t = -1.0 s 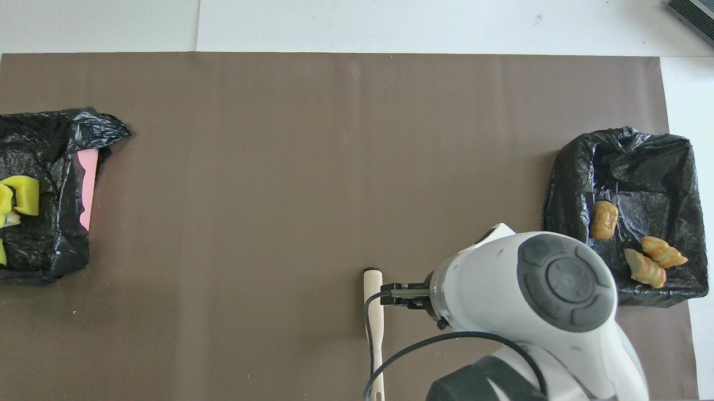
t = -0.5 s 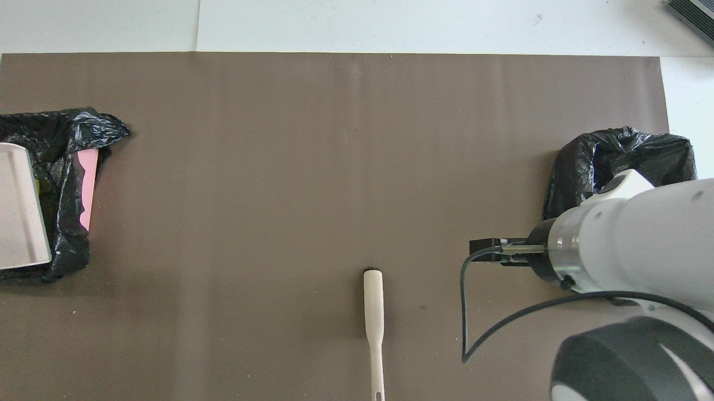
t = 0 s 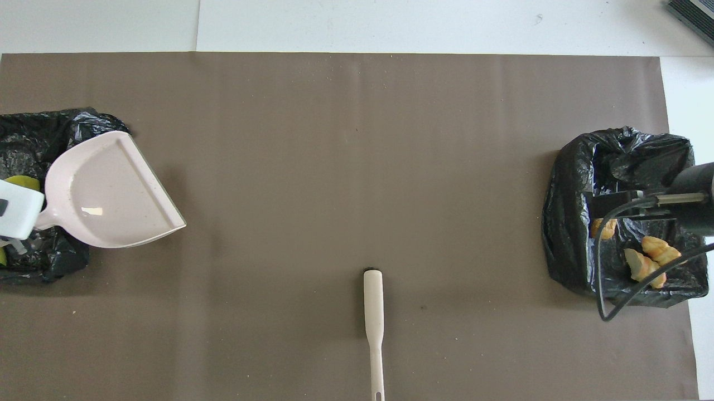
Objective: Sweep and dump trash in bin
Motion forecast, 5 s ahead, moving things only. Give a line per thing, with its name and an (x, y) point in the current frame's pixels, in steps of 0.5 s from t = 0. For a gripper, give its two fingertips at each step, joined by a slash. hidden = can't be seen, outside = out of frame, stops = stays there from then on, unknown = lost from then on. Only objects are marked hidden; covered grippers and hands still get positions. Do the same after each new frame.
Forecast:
beige dustpan: (103, 195) (238, 171) (324, 150) (350, 140) (364, 150) (367, 156) stops
robot's left gripper: (32, 234)/(24, 220) (208, 218)/(195, 210) (315, 201)/(301, 197) (353, 180)/(338, 179) (371, 194)/(358, 194) (383, 192)/(353, 192) (370, 184)/(327, 183) (278, 197)/(227, 195) (175, 201)/(114, 195) (88, 199)/(18, 191) (65, 186)/outside
robot's right gripper: (651, 211)/(589, 212) (700, 189)/(638, 186) (709, 199)/(644, 196) stops

